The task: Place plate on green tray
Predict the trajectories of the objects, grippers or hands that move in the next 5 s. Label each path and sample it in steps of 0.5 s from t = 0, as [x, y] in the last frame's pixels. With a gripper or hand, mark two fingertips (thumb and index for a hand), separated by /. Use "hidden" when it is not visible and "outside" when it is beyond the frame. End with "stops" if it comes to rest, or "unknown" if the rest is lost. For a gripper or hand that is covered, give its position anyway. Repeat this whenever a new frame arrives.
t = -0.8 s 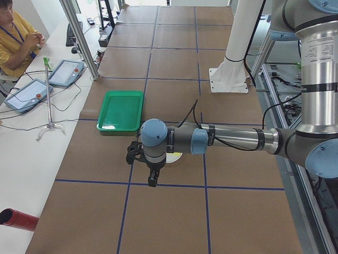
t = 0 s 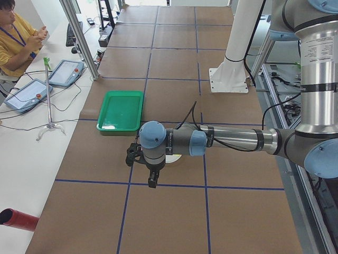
white plate with yellow utensil: [167, 150] [167, 150] [167, 150] [167, 149] [167, 149] [165, 143] [163, 135] [160, 127] [144, 118] [128, 109] [123, 107]
robot gripper: [152, 187]/[153, 182] [156, 182]/[157, 176] [160, 176]/[160, 169] [162, 172]/[163, 166] [164, 170]/[165, 166] [162, 164]/[163, 160] [158, 158]/[159, 154] [155, 151]/[155, 147] [138, 137]/[139, 134] [121, 124]/[122, 120] [116, 121]/[117, 117]
human hand on the left: [38, 36]/[43, 40] [37, 35]/[42, 38] [36, 34]/[40, 36] [34, 33]/[39, 36] [32, 33]/[38, 38] [33, 35]/[39, 40] [34, 38]/[40, 41] [36, 40]/[41, 43] [33, 39]/[39, 43] [30, 37]/[37, 43] [14, 33]/[14, 36]
human hand on the right: [42, 28]/[46, 32] [40, 30]/[44, 33] [39, 31]/[41, 35] [37, 32]/[40, 36] [36, 31]/[38, 36] [35, 31]/[38, 36] [35, 31]/[37, 36] [34, 31]/[36, 37] [33, 31]/[33, 37] [33, 31]/[30, 36] [20, 22]/[17, 25]

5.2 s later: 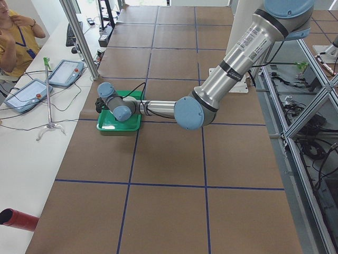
robot gripper: [116, 121]/[117, 117] [117, 123]/[117, 118] [118, 129]/[119, 124] [121, 144]/[122, 138] [131, 165]/[133, 159] [146, 190]/[147, 184] stops
human hand on the left: [4, 30]/[1, 31] [14, 29]/[16, 32] [27, 31]/[32, 36] [46, 41]/[52, 44] [54, 45]/[59, 48] [54, 45]/[60, 48] [55, 46]/[60, 48] [55, 46]/[61, 49] [54, 48]/[59, 51] [49, 52]/[54, 57] [45, 56]/[50, 62]
human hand on the right: [13, 16]/[10, 19] [22, 23]/[20, 26] [31, 30]/[29, 35] [41, 41]/[39, 46] [44, 45]/[42, 50] [44, 45]/[42, 50] [44, 45]/[42, 50] [44, 45]/[42, 50] [42, 39]/[39, 42] [36, 24]/[32, 22] [30, 11]/[26, 5]

